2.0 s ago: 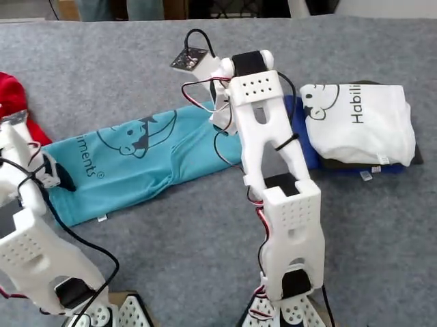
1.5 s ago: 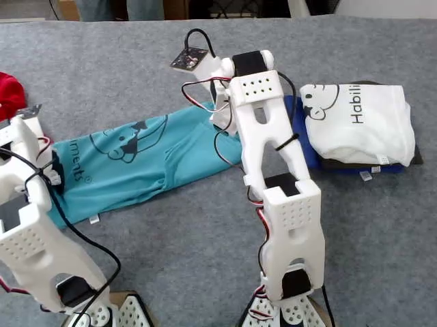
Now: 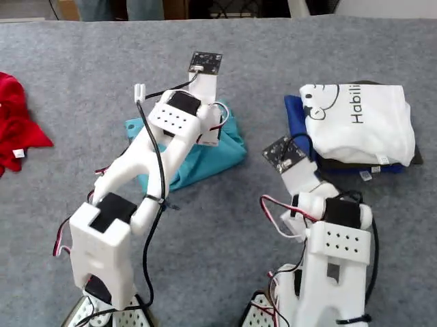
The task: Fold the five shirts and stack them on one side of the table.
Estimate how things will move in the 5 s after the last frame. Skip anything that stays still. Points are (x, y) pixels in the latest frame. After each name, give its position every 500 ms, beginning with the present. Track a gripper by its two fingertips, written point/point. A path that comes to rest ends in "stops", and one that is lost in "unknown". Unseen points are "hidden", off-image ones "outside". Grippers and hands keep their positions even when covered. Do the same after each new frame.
left gripper: (208, 140)/(203, 141) (223, 132)/(217, 133) (234, 119)/(222, 121) (177, 106)/(157, 112) (57, 123)/(42, 130) (71, 154)/(59, 159) (72, 155)/(59, 160) (71, 162)/(59, 166) (69, 170)/(58, 173) stops
right gripper: (302, 232)/(313, 229) (300, 244)/(311, 241) (300, 243)/(311, 241) (279, 212)/(290, 208) (230, 151)/(242, 147) (197, 134)/(211, 130) (193, 132)/(205, 127) (224, 110)/(232, 107) (237, 104)/(246, 102) (203, 129)/(213, 125) (210, 127)/(217, 124)

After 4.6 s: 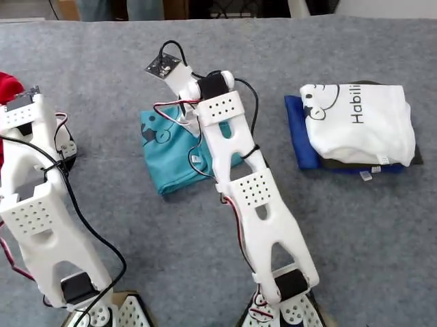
left gripper: (69, 170)/(58, 173) (69, 170)/(58, 173) (69, 170)/(58, 173) (77, 183)/(67, 184) (152, 140)/(138, 140) (140, 152)/(129, 153) (150, 141)/(139, 141) (150, 136)/(140, 136) (143, 129)/(133, 129) (135, 121)/(126, 123) (134, 122)/(126, 124)
right gripper: (196, 134)/(206, 129) (213, 125)/(219, 123) (253, 138)/(259, 136) (262, 136)/(274, 135) (243, 144)/(254, 142) (247, 166)/(255, 163) (252, 157)/(261, 155) (247, 142)/(256, 139) (235, 129)/(244, 126) (223, 116)/(232, 113) (234, 108)/(246, 106)

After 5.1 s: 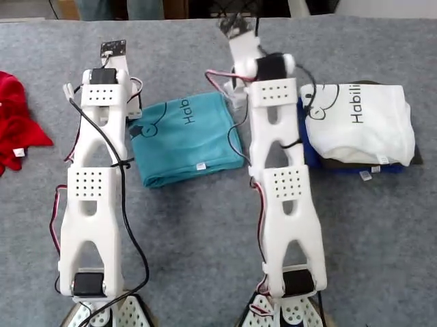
teal printed shirt: (185, 139) (185, 139) (184, 139) (184, 139) (182, 139) (182, 138) (198, 129) (249, 112) (311, 103) (357, 106) (358, 109)
left gripper: (134, 123)/(126, 124) (129, 124)/(121, 125) (123, 124)/(116, 126) (118, 125)/(111, 127) (118, 125)/(111, 127) (102, 121)/(94, 124) (78, 116)/(71, 119) (80, 118)/(73, 121) (80, 118)/(74, 121) (83, 118)/(76, 121) (84, 117)/(77, 121)
right gripper: (236, 106)/(249, 104) (225, 121)/(240, 121) (214, 135)/(232, 137) (203, 149)/(224, 154) (206, 150)/(219, 153) (211, 149)/(218, 150) (233, 128)/(239, 130) (285, 101)/(292, 102) (346, 99)/(353, 101) (399, 114)/(406, 117) (381, 107)/(391, 112)

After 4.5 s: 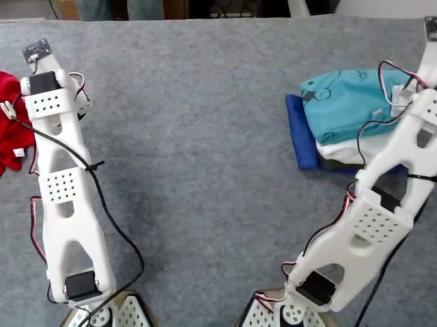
left gripper: (83, 118)/(76, 121) (84, 117)/(77, 121) (86, 117)/(79, 120) (86, 117)/(80, 120) (81, 131)/(73, 134) (70, 156)/(63, 158) (60, 181)/(52, 181) (39, 187)/(28, 189) (18, 193)/(5, 196) outside outside
right gripper: (399, 114)/(406, 117) (381, 107)/(391, 112) (364, 100)/(376, 106) (361, 99)/(373, 105) (342, 112)/(355, 116) (311, 133)/(327, 135) (280, 154)/(298, 154) (271, 163)/(289, 163) (263, 171)/(280, 171) (261, 175)/(279, 174) (255, 177)/(273, 176)

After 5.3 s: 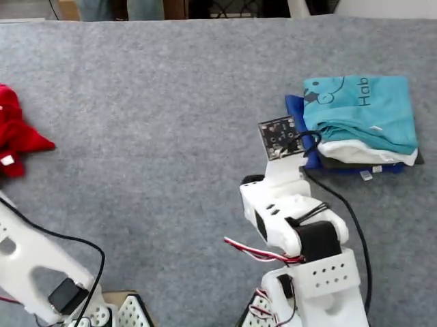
red printed shirt: (14, 132) (51, 201) (74, 213) (65, 216) (72, 210) (122, 169) (154, 146) (166, 142) (166, 142) (166, 140) (135, 154)
left gripper: outside (64, 203)/(57, 206) (72, 196)/(53, 213) outside outside outside outside outside outside outside outside
right gripper: (246, 180)/(264, 178) (242, 180)/(259, 176) (188, 154)/(205, 149) (103, 202)/(119, 191) (87, 208)/(94, 203) (147, 139)/(153, 136) (199, 106)/(207, 103) (190, 113)/(202, 108) (141, 134)/(156, 125) (139, 151)/(148, 145) (83, 157)/(90, 152)

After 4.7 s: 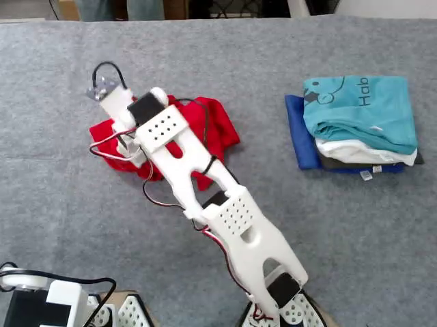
red printed shirt: (167, 140) (113, 164) (124, 154) (167, 151) (175, 152) (175, 152) (175, 152) (175, 152) (174, 152) (170, 149) (153, 150)
left gripper: outside outside outside (23, 200)/(3, 218) (67, 139)/(47, 162) (88, 119)/(70, 141) (95, 118)/(80, 139) (98, 120)/(85, 138) (93, 123)/(84, 131) (77, 115)/(72, 117) (43, 132)/(37, 134)
right gripper: (138, 158)/(145, 153) (46, 156)/(53, 151) (128, 122)/(135, 118) (240, 122)/(246, 121) (256, 128)/(262, 126) (254, 124)/(260, 123) (254, 123)/(260, 122) (254, 123)/(260, 122) (254, 124)/(260, 122) (250, 125)/(258, 123) (243, 117)/(257, 114)

